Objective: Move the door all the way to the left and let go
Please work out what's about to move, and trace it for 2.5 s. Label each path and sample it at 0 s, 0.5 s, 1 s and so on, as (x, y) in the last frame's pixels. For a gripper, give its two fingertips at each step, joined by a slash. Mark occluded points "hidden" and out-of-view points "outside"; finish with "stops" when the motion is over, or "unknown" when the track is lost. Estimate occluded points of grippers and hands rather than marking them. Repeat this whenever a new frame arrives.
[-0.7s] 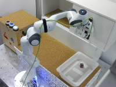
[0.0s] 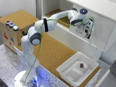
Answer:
white sliding cabinet door: (90, 27) (90, 27) (90, 27) (90, 26) (87, 25) (81, 22)
gripper: (89, 31)/(83, 28) (89, 30)/(84, 28) (88, 30)/(86, 29) (87, 29)/(85, 29) (84, 28)/(82, 27) (78, 25)/(76, 24)

